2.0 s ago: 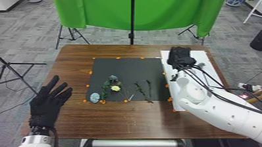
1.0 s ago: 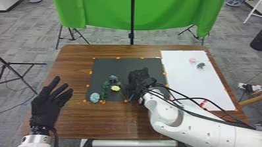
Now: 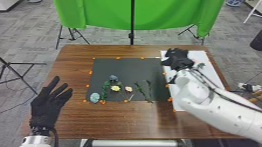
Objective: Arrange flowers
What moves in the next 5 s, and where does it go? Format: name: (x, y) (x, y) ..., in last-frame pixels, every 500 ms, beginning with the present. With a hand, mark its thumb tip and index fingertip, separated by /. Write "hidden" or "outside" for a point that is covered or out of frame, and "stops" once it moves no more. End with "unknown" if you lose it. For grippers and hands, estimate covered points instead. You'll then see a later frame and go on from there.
dark blue flower: (201, 65) (201, 65) hidden hidden hidden hidden hidden (142, 80) stops
left hand: (57, 77)/(66, 85) (56, 77)/(66, 85) (56, 78)/(66, 85) (57, 77)/(66, 85) (58, 77)/(67, 84) (59, 77)/(68, 84) (59, 77)/(68, 84) (59, 77)/(68, 85) (59, 77)/(68, 84) (58, 75)/(67, 83) (60, 72)/(69, 81)
right hand: (167, 55)/(162, 63) (206, 56)/(201, 58) (197, 65)/(194, 69) (178, 68)/(174, 71) (158, 71)/(155, 74) (142, 75)/(139, 77) (141, 78)/(138, 81) (149, 68)/(145, 77) (185, 54)/(180, 61) (194, 57)/(190, 61) (190, 63)/(187, 66)

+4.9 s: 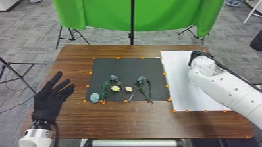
left hand: (60, 72)/(69, 80) (59, 73)/(68, 81) (57, 73)/(66, 81) (56, 74)/(66, 82) (57, 75)/(66, 82) (58, 75)/(67, 83) (59, 76)/(68, 83) (58, 76)/(67, 83) (58, 76)/(67, 84) stops
right hand: (193, 61)/(190, 65) (179, 70)/(176, 73) (166, 78)/(163, 81) (158, 81)/(156, 85) (163, 77)/(160, 85) (171, 84)/(167, 92) (175, 91)/(171, 99) (169, 87)/(165, 94) (177, 73)/(166, 81) (180, 60)/(173, 68) (186, 55)/(178, 61)

